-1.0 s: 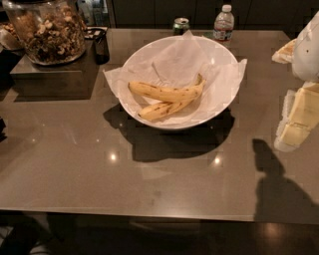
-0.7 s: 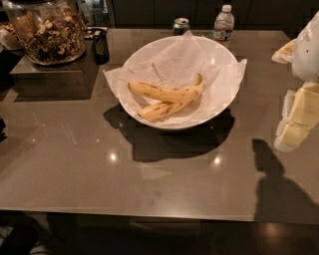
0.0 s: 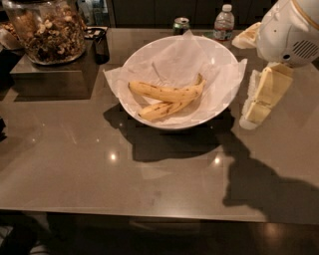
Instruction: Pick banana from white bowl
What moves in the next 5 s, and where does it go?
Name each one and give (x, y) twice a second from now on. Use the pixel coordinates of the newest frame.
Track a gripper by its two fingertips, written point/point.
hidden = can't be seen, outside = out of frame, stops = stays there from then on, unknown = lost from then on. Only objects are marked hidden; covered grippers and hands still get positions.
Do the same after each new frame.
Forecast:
yellow spotted banana: (168, 93) (168, 93) (168, 93) (168, 93) (168, 93) (168, 93) (168, 93) (168, 93) (168, 93) (168, 91) (171, 84)
robot gripper: (247, 126)/(234, 43) (221, 112)/(202, 36) (220, 111)/(204, 35) (198, 102)/(178, 37) (186, 105)/(167, 47) (182, 110)/(162, 56) (183, 112)/(166, 62) (182, 111)/(169, 72) (174, 105)/(167, 84) (174, 102)/(168, 84) (177, 94)/(172, 77)

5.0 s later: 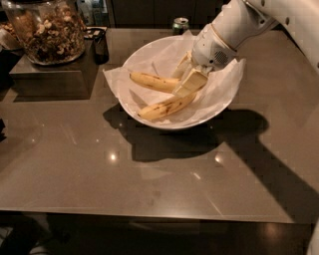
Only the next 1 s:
yellow spotted banana: (171, 84) (178, 76) (185, 78)
robot gripper: (177, 94)/(172, 77) (186, 89)/(182, 68) (198, 95)/(192, 69)

